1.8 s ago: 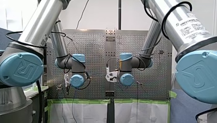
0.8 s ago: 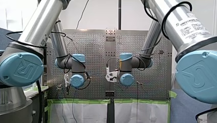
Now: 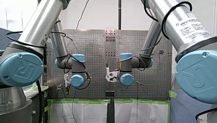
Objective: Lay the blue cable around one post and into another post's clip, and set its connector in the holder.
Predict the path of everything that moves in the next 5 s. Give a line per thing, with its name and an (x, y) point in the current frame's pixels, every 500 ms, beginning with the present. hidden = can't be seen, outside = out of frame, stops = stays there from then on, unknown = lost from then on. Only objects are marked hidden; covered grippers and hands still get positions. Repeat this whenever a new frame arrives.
blue cable: (74, 96) (74, 96) (73, 98) (73, 98) (74, 97) (75, 96) (76, 91) (75, 85) (72, 77) (69, 71) (65, 66)
robot's left gripper: (85, 75) (85, 75) (85, 78) (85, 78) (85, 78) (90, 71) (86, 64) (79, 55) (74, 44) (69, 35) (64, 25)
robot's right gripper: (118, 73) (118, 73) (117, 81) (117, 81) (117, 81) (121, 78) (121, 67) (116, 50) (114, 33) (111, 29) (106, 26)

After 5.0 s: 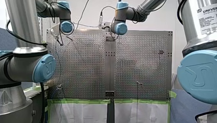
blue cable: (65, 66) (63, 65) (63, 65) (62, 66) (63, 67) (65, 69) (66, 70) (68, 70) (69, 70) (71, 71) (75, 71)
robot's left gripper: (64, 25) (62, 26) (59, 28) (54, 31) (58, 34) (63, 39) (63, 42) (63, 43) stops
robot's right gripper: (106, 26) (105, 25) (104, 26) (104, 30) (107, 34) (111, 38) (115, 43) (119, 51) (125, 55) (132, 59) (139, 70)

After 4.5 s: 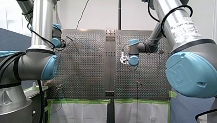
blue cable: (71, 71) (75, 71) (80, 72) (84, 72) (86, 71) (88, 71) stops
robot's left gripper: (63, 45) (63, 45) (63, 45) (63, 45) (63, 45) (63, 45) (64, 45) (68, 47) (70, 50) (68, 52) (65, 45)
robot's right gripper: (133, 60) (140, 71) (146, 85) (157, 100) (161, 98) (170, 103) (174, 102) (171, 101) (171, 101) stops

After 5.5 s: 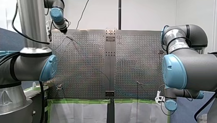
robot's left gripper: (64, 31) (68, 23) (69, 21) (69, 23) (69, 27) (66, 28) (62, 27) stops

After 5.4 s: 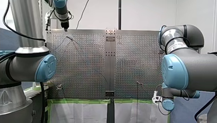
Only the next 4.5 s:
robot's left gripper: (66, 28) (78, 39) (89, 52) (98, 60) (105, 65) (110, 66) (109, 68) (113, 69) (115, 75) (116, 83)
robot's right gripper: (166, 101) (165, 101) (164, 101) (164, 102) (163, 100) (159, 98) stops

